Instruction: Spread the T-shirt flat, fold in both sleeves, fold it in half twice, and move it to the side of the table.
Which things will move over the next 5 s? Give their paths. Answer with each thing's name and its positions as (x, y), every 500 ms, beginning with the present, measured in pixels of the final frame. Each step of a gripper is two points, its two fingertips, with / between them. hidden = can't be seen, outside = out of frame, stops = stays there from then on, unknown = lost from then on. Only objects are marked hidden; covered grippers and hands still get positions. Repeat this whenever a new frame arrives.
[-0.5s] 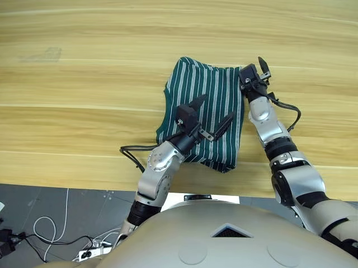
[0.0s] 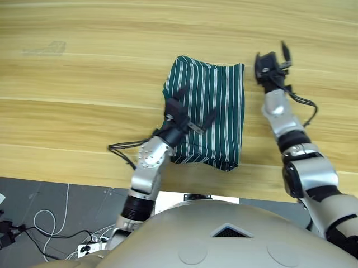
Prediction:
green striped T-shirt: (202, 114) (202, 114) (202, 114) (202, 114) (202, 114) (202, 114) (202, 113) (195, 140) (192, 115) (193, 115) (195, 109)
left gripper: (189, 83)/(216, 108) (172, 109)/(189, 114) (156, 135)/(161, 120) (158, 142)/(161, 127) (165, 144)/(169, 132) (173, 146)/(177, 138) (175, 143)/(178, 141) (183, 183)/(185, 181) (183, 153)/(182, 150) (179, 142)/(178, 139) (177, 128)/(175, 125)
right gripper: (258, 52)/(282, 41) (253, 104)/(267, 90) (249, 156)/(253, 139) (242, 164)/(243, 149) (234, 162)/(234, 150) (227, 160)/(225, 151) (228, 151)/(226, 148) (230, 170)/(228, 168) (223, 124)/(224, 121) (224, 137)/(224, 133) (222, 112)/(223, 109)

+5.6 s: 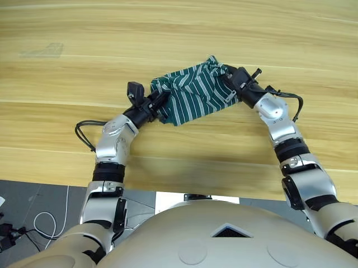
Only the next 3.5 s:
green striped T-shirt: (196, 92) (195, 88) (195, 88) (201, 79) (257, 71) (332, 83) (341, 91) (341, 91)
left gripper: (168, 92)/(171, 91) (137, 85)/(149, 84) (119, 90)/(136, 85) (139, 76)/(162, 75) (132, 76)/(156, 72) (109, 102)/(130, 94) (99, 118)/(119, 109) (114, 72)/(145, 70)
right gripper: (219, 73)/(223, 65) (230, 57)/(246, 48) (231, 60)/(251, 51) (205, 72)/(218, 60) (269, 67)/(276, 61) (351, 90)/(356, 84) (283, 70)/(297, 62) (231, 44)/(254, 38)

